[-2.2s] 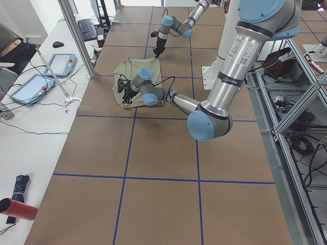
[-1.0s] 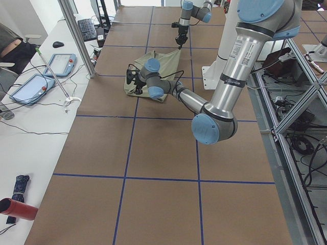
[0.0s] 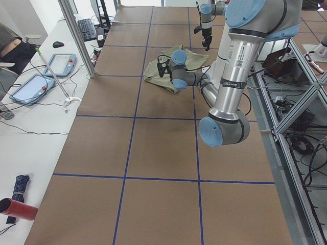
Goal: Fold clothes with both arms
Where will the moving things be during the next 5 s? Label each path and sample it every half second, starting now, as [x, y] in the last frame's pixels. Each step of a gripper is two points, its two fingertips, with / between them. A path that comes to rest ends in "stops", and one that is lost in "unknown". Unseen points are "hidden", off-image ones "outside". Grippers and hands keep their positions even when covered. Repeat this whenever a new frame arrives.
olive green shirt: [173, 68] [173, 68] [173, 68] [173, 68] [173, 68] [172, 68] [170, 70] [161, 76] [151, 81] [148, 82] [147, 82]
robot's left gripper: [171, 81]/[168, 69] [177, 86]/[173, 76] [181, 91]/[177, 82] [177, 93]/[174, 86] [176, 95]/[173, 88] [174, 92]/[174, 91] [167, 94]/[167, 93] [137, 94]/[137, 94] [115, 89]/[114, 88] [112, 86]/[112, 85] [123, 86]/[123, 79]
robot's right gripper: [207, 52]/[209, 51] [198, 48]/[203, 46] [183, 42]/[189, 41] [181, 42]/[187, 41] [179, 44]/[186, 43] [178, 45]/[185, 44] [178, 45]/[185, 44] [177, 44]/[184, 44] [174, 45]/[181, 44] [170, 49]/[178, 48] [167, 58]/[173, 55]

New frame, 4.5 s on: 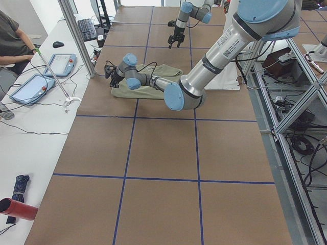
robot's left gripper: [111, 86]/[111, 86] [122, 86]/[122, 79] [128, 87]/[128, 80] [129, 91]/[129, 84] [130, 92]/[129, 85] [130, 92]/[130, 85] [130, 92]/[130, 85] [130, 91]/[130, 84] [131, 89]/[131, 82] stops
robot's right gripper: [171, 48]/[178, 47] [167, 57]/[173, 54] [172, 64]/[174, 58] [175, 70]/[174, 62] [177, 73]/[174, 64] [177, 75]/[174, 66] [177, 75]/[174, 67] [177, 73]/[175, 65] [180, 61]/[177, 53] [176, 64]/[172, 56] [170, 73]/[167, 64]

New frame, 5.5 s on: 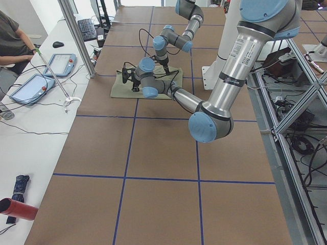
robot's right gripper: [169, 75]/[166, 67] [169, 75]/[166, 67] [169, 74]/[167, 66] [171, 63]/[168, 55] [170, 58]/[167, 50] [157, 67]/[155, 59] [150, 73]/[149, 64] [146, 69]/[144, 61] [143, 62]/[142, 54] [153, 62]/[155, 55] [169, 66]/[175, 61]

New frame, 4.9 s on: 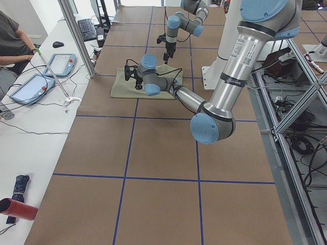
robot's left gripper: [136, 88]/[136, 79] [136, 88]/[136, 79] [136, 87]/[136, 79] [136, 87]/[136, 79] [136, 87]/[136, 79] [136, 87]/[136, 79] [142, 86]/[140, 78] [167, 85]/[162, 74] [184, 90]/[179, 82] [188, 93]/[182, 85] [191, 94]/[186, 87]
robot's right gripper: [167, 64]/[172, 59] [173, 69]/[180, 66] [173, 71]/[180, 69] [175, 72]/[180, 70] [177, 72]/[181, 71] [179, 71]/[180, 71] [181, 67]/[181, 67] [182, 65]/[183, 65] stops

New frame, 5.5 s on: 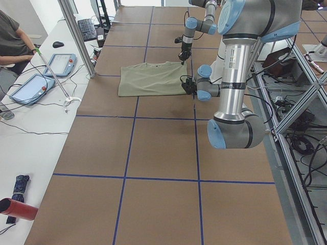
olive green shirt: [153, 80] [156, 79] [159, 79] [163, 77] [169, 75] [163, 76] [160, 76] [158, 77] stops
robot's left gripper: [191, 93]/[188, 88] [190, 90]/[189, 90] [194, 87]/[194, 87] [202, 81]/[202, 80] [202, 73]/[202, 73] [185, 68]/[185, 68] [166, 71]/[166, 71] [156, 77]/[156, 76] [148, 81]/[148, 81] [137, 93]/[135, 88] [136, 94]/[135, 89]
robot's right gripper: [183, 65]/[183, 65] [183, 65]/[183, 65] [185, 63]/[185, 63] [192, 56]/[192, 56] [193, 50]/[194, 50] [176, 50]/[176, 50] [160, 52]/[161, 52] [151, 57]/[151, 56] [147, 60]/[147, 60] [138, 62]/[142, 61] [134, 53]/[141, 51]

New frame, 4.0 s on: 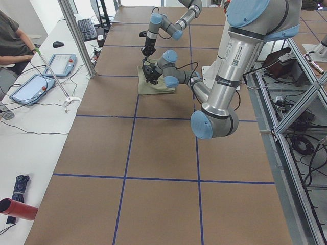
robot's left gripper: [148, 82]/[148, 81] [136, 93]/[135, 89] [136, 94]/[135, 89] [127, 106]/[128, 100] [115, 126]/[119, 120] [108, 144]/[114, 136] [109, 151]/[118, 138] [111, 150]/[121, 135] [113, 149]/[123, 134] [113, 148]/[123, 134] [114, 147]/[124, 132]
robot's right gripper: [146, 60]/[147, 60] [137, 62]/[141, 61] [134, 52]/[141, 50] [136, 34]/[141, 31] [143, 18]/[144, 14] [152, 11]/[153, 7] [157, 12]/[156, 7] stops

